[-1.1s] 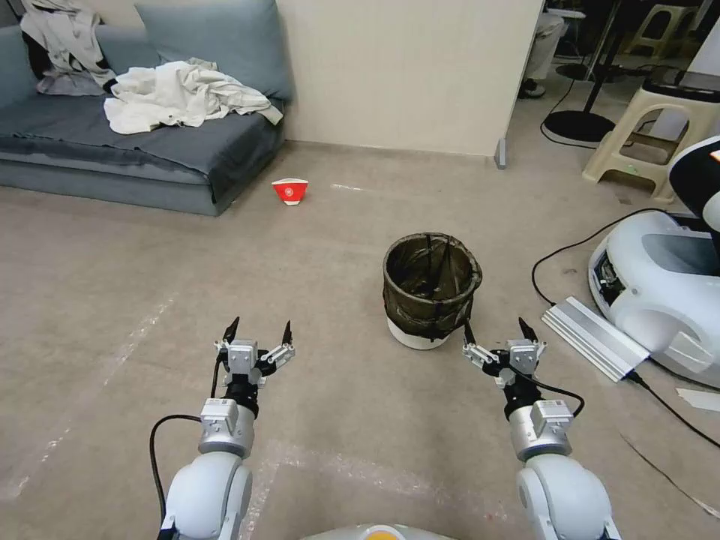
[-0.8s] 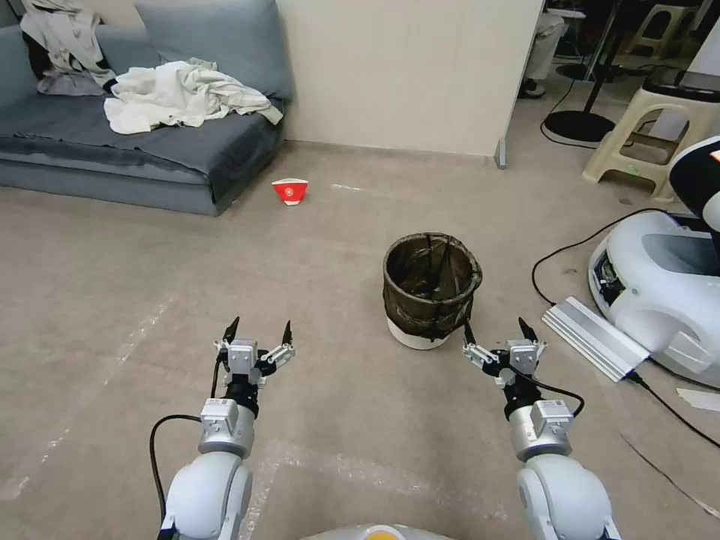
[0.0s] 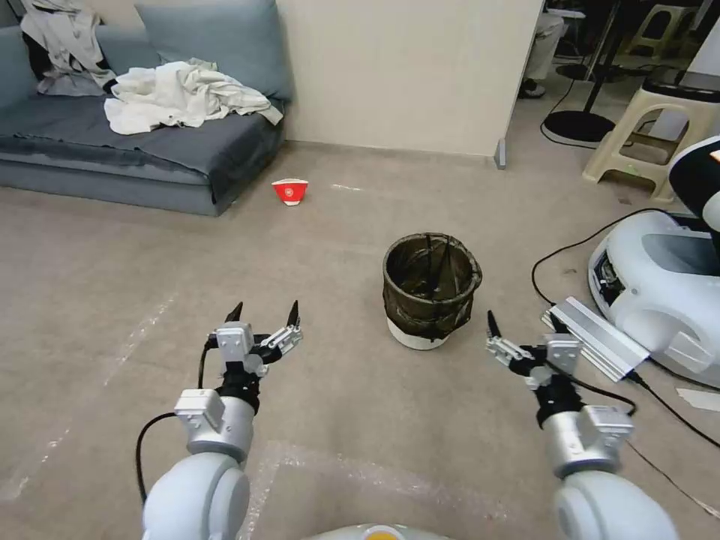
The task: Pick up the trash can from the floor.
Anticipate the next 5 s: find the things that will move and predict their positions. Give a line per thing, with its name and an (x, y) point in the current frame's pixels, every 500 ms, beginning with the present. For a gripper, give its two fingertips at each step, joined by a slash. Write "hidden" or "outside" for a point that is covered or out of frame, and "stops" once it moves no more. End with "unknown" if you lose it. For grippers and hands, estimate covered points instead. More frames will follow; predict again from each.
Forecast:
trash can with black liner: (430, 290) (430, 290) (419, 288) (373, 286) (370, 287) (370, 297) (370, 320) (370, 340) (370, 345) stops
robot's left gripper: (243, 305)/(298, 302) (232, 312)/(288, 310) (233, 312)/(288, 309) (231, 313)/(287, 310) (230, 312)/(285, 308) (230, 312)/(285, 308) (229, 310)/(285, 306) (231, 308)/(285, 304) (249, 297)/(301, 295) (302, 309)/(346, 309) (312, 308)/(355, 306)
robot's right gripper: (552, 309)/(490, 307) (573, 303)/(507, 299) (575, 297)/(510, 293) (575, 297)/(509, 294) (570, 298)/(505, 296) (570, 297)/(506, 295) (569, 296)/(506, 294) (567, 295)/(504, 292) (563, 297)/(501, 295) (567, 300)/(504, 297) (571, 304)/(508, 300)

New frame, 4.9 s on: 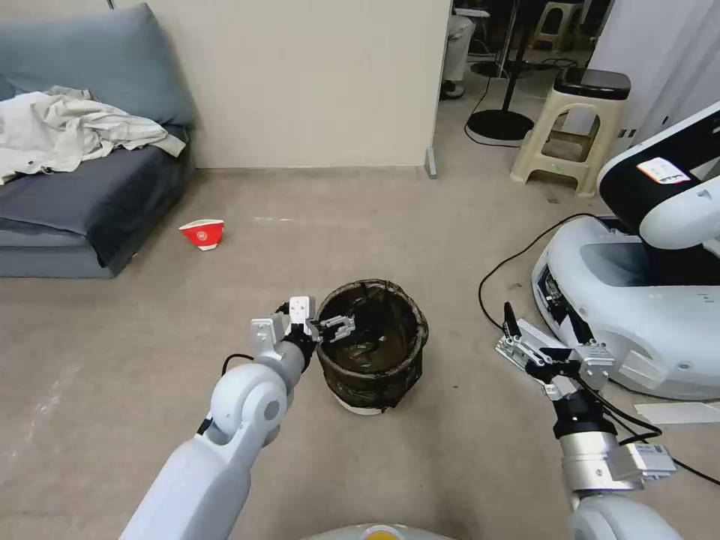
trash can with black liner: (370, 345) (370, 345) (370, 345) (370, 345) (370, 345) (369, 345) (368, 345) (367, 346) (359, 336) (357, 330) (357, 326)
robot's left gripper: (314, 311)/(356, 310) (302, 292)/(345, 292) (303, 308)/(344, 310) (303, 320)/(343, 322) (303, 326)/(342, 329) (303, 330)/(341, 332) (314, 331)/(330, 332) (318, 330)/(321, 330) (309, 313)/(311, 313) (302, 301)/(303, 301) (300, 301)/(301, 300)

